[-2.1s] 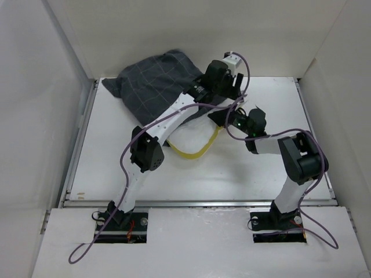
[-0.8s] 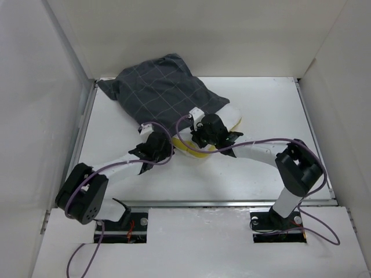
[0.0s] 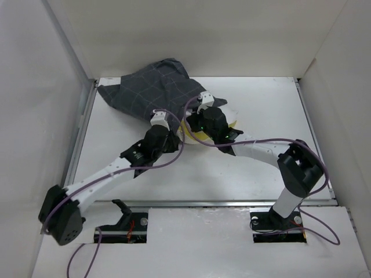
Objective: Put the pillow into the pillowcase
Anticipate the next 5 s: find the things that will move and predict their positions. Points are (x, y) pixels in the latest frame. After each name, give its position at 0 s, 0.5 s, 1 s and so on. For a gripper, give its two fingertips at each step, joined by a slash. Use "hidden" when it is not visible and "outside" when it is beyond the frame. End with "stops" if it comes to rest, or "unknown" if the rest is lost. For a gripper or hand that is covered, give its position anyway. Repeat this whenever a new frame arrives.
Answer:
white pillow with yellow edge: (179, 104) (154, 108) (147, 105) (147, 105) (147, 105) (156, 104) (183, 102) (187, 110) (194, 118) (195, 119) (193, 114)
dark grey checked pillowcase: (158, 95) (132, 109) (126, 101) (126, 101) (127, 102) (139, 101) (170, 97) (174, 98) (186, 105) (188, 106) (185, 105)
robot's left gripper: (178, 140)/(179, 140) (185, 153)/(190, 154) (166, 123)/(189, 122) (160, 102)/(177, 103) (165, 99)/(166, 99) (207, 94)/(208, 94) (217, 100)/(218, 100) (199, 128)/(222, 135) (179, 158)/(199, 160) (189, 169)/(203, 173) (199, 162)/(200, 162)
robot's right gripper: (188, 117)/(188, 117) (165, 106)/(179, 108) (202, 100)/(216, 105) (201, 103)/(214, 106) (182, 111)/(185, 111) (189, 110)/(189, 110) (195, 100)/(196, 100) (205, 123)/(219, 126) (235, 146)/(252, 152) (225, 154)/(238, 156) (220, 153)/(221, 153)

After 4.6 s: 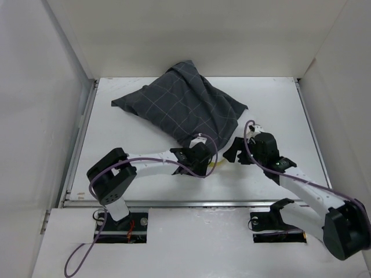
white pillow with yellow edge: (195, 119) (192, 114) (179, 113) (145, 119) (130, 114) (128, 114) (125, 114) (123, 114) (123, 114) (138, 115) (153, 117)
dark grey checked pillowcase: (188, 106) (185, 104) (170, 108) (135, 119) (121, 116) (120, 116) (117, 116) (115, 116) (115, 116) (130, 117) (147, 117)
robot's left gripper: (189, 169)/(202, 173) (199, 160)/(199, 160) (200, 153)/(201, 153) (196, 162)/(216, 175) (170, 116)/(194, 116) (166, 105)/(179, 105) (157, 104)/(168, 104) (147, 102)/(159, 101) (161, 102)/(162, 103) (180, 94)/(180, 94) (217, 100)/(218, 101)
robot's right gripper: (223, 155)/(236, 156) (220, 151)/(220, 151) (199, 125)/(199, 125) (179, 126)/(186, 126) (209, 115)/(219, 119) (208, 119)/(220, 122) (200, 120)/(211, 123) (196, 117)/(207, 120) (185, 111)/(194, 112) (179, 110)/(179, 110) (194, 110)/(194, 110)

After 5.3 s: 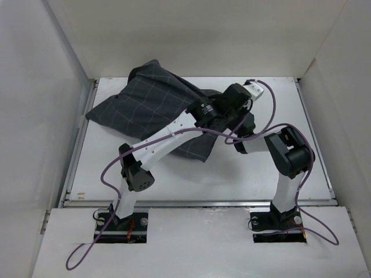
white pillow with yellow edge: hidden hidden (152, 111) (152, 111) (157, 119) (165, 132) (163, 132) (159, 129) (155, 124) (153, 121) (163, 110)
dark grey checked pillowcase: (159, 111) (159, 111) (144, 107) (143, 107) (149, 115) (159, 128) (159, 127) (155, 122) (149, 117) (147, 114) (162, 110)
robot's left gripper: (237, 120)/(238, 121) (232, 120)/(246, 130) (187, 108)/(211, 112) (140, 126)/(162, 118) (149, 132)/(169, 125) (158, 123)/(179, 122) (201, 161)/(219, 175) (193, 158)/(195, 159) (184, 148)/(185, 148) (181, 142)/(182, 142) (177, 125)/(178, 125)
robot's right gripper: (197, 107)/(197, 107) (196, 108)/(199, 107) (222, 113)/(230, 117) (198, 99)/(209, 97) (203, 118)/(203, 118) (205, 147)/(216, 140) (236, 134)/(251, 137) (227, 141)/(240, 141) (206, 141)/(219, 134) (199, 121)/(199, 121) (208, 136)/(208, 136)

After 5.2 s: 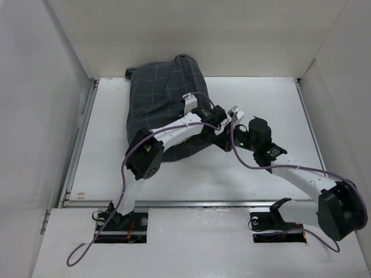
white pillow with yellow edge: (168, 106) (169, 113) (173, 119) (175, 120) (175, 120) (175, 120) (174, 118) (175, 115) (177, 118) (181, 124) (181, 124)
dark grey checked pillowcase: (169, 108) (169, 114) (173, 121) (175, 122) (175, 122) (175, 122) (174, 120) (175, 117) (177, 121) (181, 127) (181, 127)
robot's left gripper: (181, 124)/(182, 124) (164, 147)/(182, 141) (177, 162)/(189, 162) (182, 173)/(195, 174) (176, 183)/(182, 182) (174, 165)/(176, 165) (176, 154)/(178, 153) (174, 149)/(181, 145) (162, 177)/(174, 172) (141, 173)/(159, 159) (144, 179)/(158, 165)
robot's right gripper: (209, 141)/(209, 141) (207, 156)/(207, 156) (203, 168)/(203, 166) (213, 155)/(218, 152) (200, 159)/(204, 153) (194, 160)/(197, 155) (192, 157)/(192, 157) (194, 157)/(194, 157) (196, 167)/(196, 167) (194, 175)/(205, 162) (185, 151)/(201, 141)

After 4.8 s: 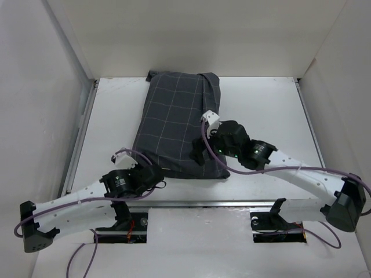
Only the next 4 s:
dark grey checked pillowcase: (181, 127) (181, 127) (181, 127) (181, 127) (181, 127) (183, 130) (187, 135) (190, 139) (191, 141)
robot's left gripper: (141, 181)/(158, 166) (146, 167)/(156, 157) (145, 166)/(148, 163) (147, 181)/(148, 180) (151, 144)/(162, 137) (157, 124)/(163, 121) (157, 125)/(161, 123) (143, 126)/(160, 117) (126, 104)/(146, 92)
robot's right gripper: (190, 154)/(204, 142) (187, 152)/(203, 141) (196, 145)/(212, 136) (202, 136)/(219, 131) (214, 150)/(228, 146) (221, 164)/(221, 164) (231, 187)/(231, 187) (218, 156)/(235, 153) (254, 95)/(273, 102)

